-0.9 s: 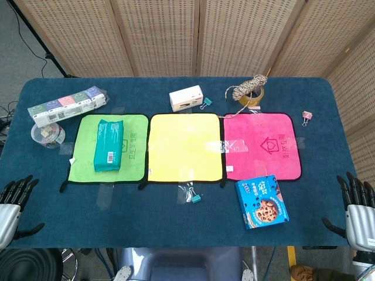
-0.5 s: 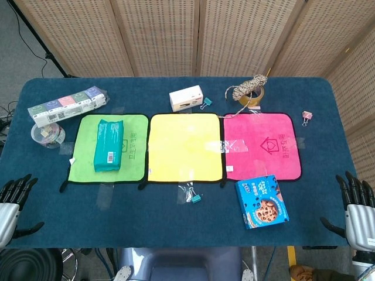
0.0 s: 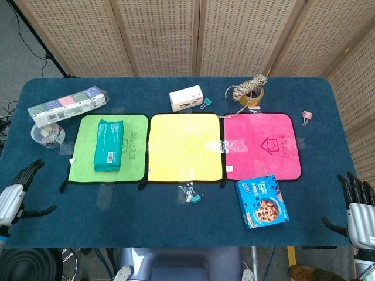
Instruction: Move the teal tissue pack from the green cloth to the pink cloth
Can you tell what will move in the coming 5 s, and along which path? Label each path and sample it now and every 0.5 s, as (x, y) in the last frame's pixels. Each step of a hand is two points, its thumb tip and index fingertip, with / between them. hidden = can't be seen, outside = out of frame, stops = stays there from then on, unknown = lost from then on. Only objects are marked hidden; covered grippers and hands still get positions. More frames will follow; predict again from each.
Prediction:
teal tissue pack: (109, 145) (109, 145) (109, 145) (118, 148) (138, 149) (158, 152) (176, 154) (182, 154) stops
left robot hand: (56, 207)/(44, 163) (86, 172)/(74, 143) (101, 160)/(90, 131) (121, 160)/(112, 131) (141, 161)/(134, 132) (162, 163)/(155, 133) (179, 166)/(175, 133) (181, 165)/(178, 129) (129, 161)/(127, 119) (74, 172)/(66, 128) (45, 185)/(30, 140)
right robot hand: (322, 218)/(338, 175) (322, 214)/(339, 172) (327, 212)/(344, 171) (328, 212)/(346, 171) (330, 212)/(348, 171) (331, 212)/(350, 172) (333, 213)/(353, 172) (330, 213)/(349, 173) (318, 198)/(327, 156) (282, 177)/(275, 134) (217, 183)/(191, 149)

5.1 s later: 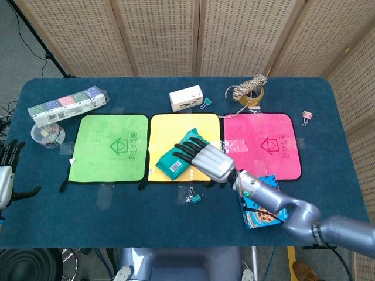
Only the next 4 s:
teal tissue pack: (183, 154) (183, 154) (188, 152) (208, 141) (230, 133) (248, 133) (255, 133) stops
left robot hand: (40, 187)/(25, 142) (40, 188)/(23, 143) (40, 188)/(24, 143) (44, 190)/(29, 144) (46, 191)/(33, 146) (47, 192)/(35, 146) (50, 193)/(38, 148) (50, 197)/(41, 151) (48, 201)/(37, 157)
right robot hand: (203, 186)/(173, 153) (182, 186)/(153, 158) (182, 182)/(158, 159) (208, 171)/(188, 152) (234, 166)/(215, 146) (254, 170)/(237, 147) (258, 174)/(241, 147) (276, 164)/(265, 125) (316, 187)/(323, 144)

